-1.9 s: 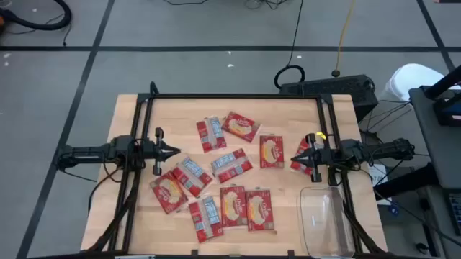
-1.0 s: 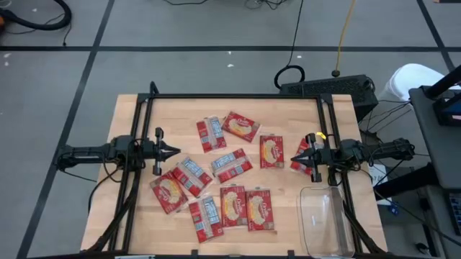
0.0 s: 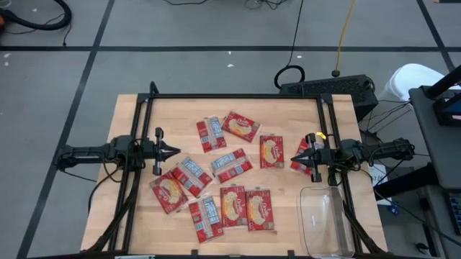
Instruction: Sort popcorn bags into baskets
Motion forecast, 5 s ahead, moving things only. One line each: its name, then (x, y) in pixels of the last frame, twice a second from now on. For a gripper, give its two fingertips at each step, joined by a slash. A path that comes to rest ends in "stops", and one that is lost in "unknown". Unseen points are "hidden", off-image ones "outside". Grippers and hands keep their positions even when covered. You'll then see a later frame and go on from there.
robot's left gripper: (181, 151)/(181, 152) (181, 151)/(181, 152) (181, 151)/(181, 152) (181, 151)/(181, 152) (181, 151)/(181, 152) (181, 151)/(181, 152) (175, 145)/(175, 147) (171, 131)/(171, 133) (182, 131)/(182, 133) (198, 136)/(198, 138) (200, 141)/(200, 142)
robot's right gripper: (291, 161)/(291, 161) (291, 161)/(291, 161) (291, 161)/(291, 161) (291, 161)/(291, 161) (290, 157)/(290, 157) (290, 157)/(290, 157) (290, 157)/(290, 157) (290, 152)/(290, 152) (288, 153)/(288, 153) (285, 149)/(285, 149) (286, 145)/(286, 145)

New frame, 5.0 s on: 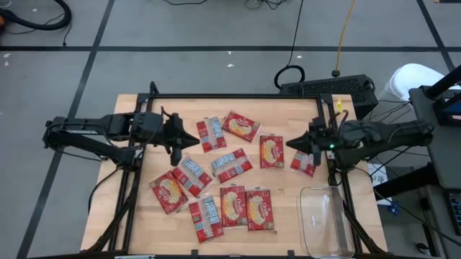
red popcorn bag: (232, 165) (232, 165) (232, 165) (232, 165) (232, 165) (235, 165) (238, 166) (240, 166) (243, 165) (247, 162) (249, 159)
robot's left gripper: (200, 141)/(200, 142) (205, 145)/(206, 147) (211, 154)/(214, 162) (205, 161)/(211, 170) (212, 162)/(212, 174) (215, 162)/(214, 172) (217, 166)/(217, 166) (222, 162)/(222, 162) (232, 161)/(232, 161) (238, 153)/(238, 153) (241, 148)/(241, 148)
robot's right gripper: (286, 145)/(286, 145) (289, 149)/(289, 149) (281, 157)/(282, 154) (278, 150)/(281, 144) (278, 149)/(281, 143) (278, 149)/(281, 143) (275, 148)/(278, 142) (263, 153)/(267, 147) (257, 164)/(259, 155) (258, 176)/(260, 162) (254, 166)/(258, 153)

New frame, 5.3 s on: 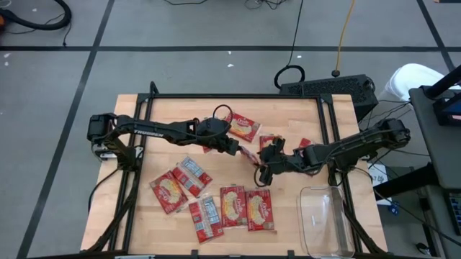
red popcorn bag: (249, 157) (249, 163) (270, 176) (290, 189) (311, 201) (327, 207) (324, 217) (319, 225) (316, 222) (314, 220) (313, 218)
robot's left gripper: (241, 148)/(241, 148) (242, 151)/(243, 152) (237, 142)/(243, 149) (231, 146)/(236, 151) (230, 149)/(235, 154) (230, 155)/(235, 160) (230, 158)/(235, 163) (229, 165)/(234, 170) stops
robot's right gripper: (253, 162)/(257, 153) (255, 162)/(256, 161) (263, 167)/(263, 166) (290, 181)/(290, 181) (320, 190)/(320, 190) (332, 195)/(332, 195) (325, 207)/(325, 207) (322, 214)/(323, 214) (319, 212)/(320, 211) (317, 207)/(320, 206) (319, 211)/(324, 210)

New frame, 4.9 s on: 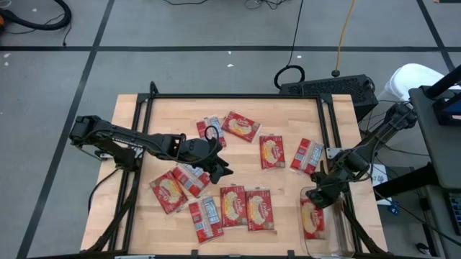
red popcorn bag: (259, 210) (259, 210) (259, 210) (259, 210) (259, 210) (259, 210) (259, 210) (259, 209) (256, 203) (251, 190) (251, 186)
robot's left gripper: (228, 165)/(233, 172) (228, 166)/(232, 173) (213, 166)/(219, 173) (213, 166)/(219, 174) (212, 170)/(218, 178) (212, 171)/(218, 178) (212, 170)/(218, 178) (212, 170)/(218, 177) (221, 169)/(227, 176) (230, 159)/(235, 169) (235, 169)/(239, 178)
robot's right gripper: (319, 211)/(323, 209) (306, 200)/(309, 200) (286, 187)/(287, 187) (263, 182)/(265, 181) (260, 187)/(266, 184) (264, 191)/(274, 188) (262, 189)/(269, 187) (264, 190)/(267, 189) (255, 178)/(255, 178) (255, 169)/(255, 169) (256, 165)/(256, 165)

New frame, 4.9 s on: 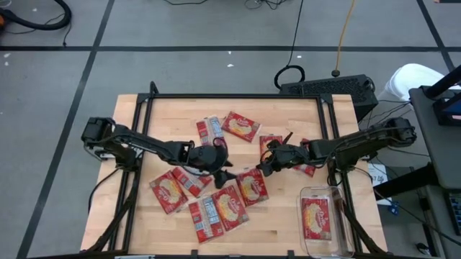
red popcorn bag: (251, 186) (249, 183) (251, 181) (254, 179) (253, 175) (253, 174) (263, 177) (292, 193) (314, 203) (326, 201) (326, 210)
robot's left gripper: (234, 166)/(238, 177) (243, 176)/(244, 181) (245, 176)/(245, 176) (243, 172)/(243, 172) (242, 168)/(242, 169) (242, 167)/(242, 168) (242, 162)/(241, 165) (233, 153)/(234, 160) (230, 160)/(232, 166) (230, 164)/(231, 169) (229, 165)/(230, 170)
robot's right gripper: (256, 166)/(256, 166) (255, 164)/(255, 164) (257, 161)/(258, 160) (267, 164)/(268, 160) (263, 173)/(265, 165) (256, 172)/(257, 168) (264, 174)/(264, 173) (296, 189)/(296, 188) (316, 199)/(317, 198) (328, 196)/(329, 196) (326, 206)/(327, 205)

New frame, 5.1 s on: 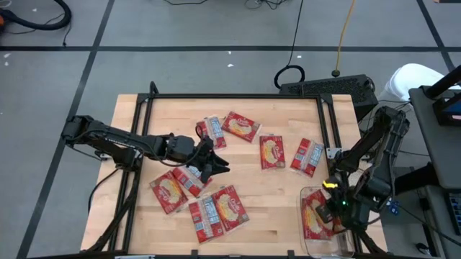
red popcorn bag: (325, 212) (321, 214) (318, 217) (317, 220) stops
red popcorn bag: (230, 208) (230, 208) (230, 208) (230, 208) (230, 208) (230, 208) (230, 208) (230, 208) (232, 209) (234, 200) (236, 194)
robot's left gripper: (229, 165)/(230, 170) (229, 164)/(230, 170) (229, 163)/(230, 169) (229, 163)/(230, 168) (223, 169)/(224, 175) (212, 175)/(216, 184) (216, 183)/(218, 194) (217, 189)/(218, 202) (220, 194)/(220, 194) (222, 185)/(222, 185) (225, 182)/(225, 182)
robot's right gripper: (327, 210)/(327, 210) (324, 212)/(324, 212) (314, 213)/(317, 212) (319, 218)/(324, 215) (314, 216)/(318, 214) (299, 202)/(302, 201) (278, 180)/(280, 179) (272, 169)/(274, 168) (271, 168)/(274, 166) (267, 171)/(270, 168) (251, 188)/(255, 180)

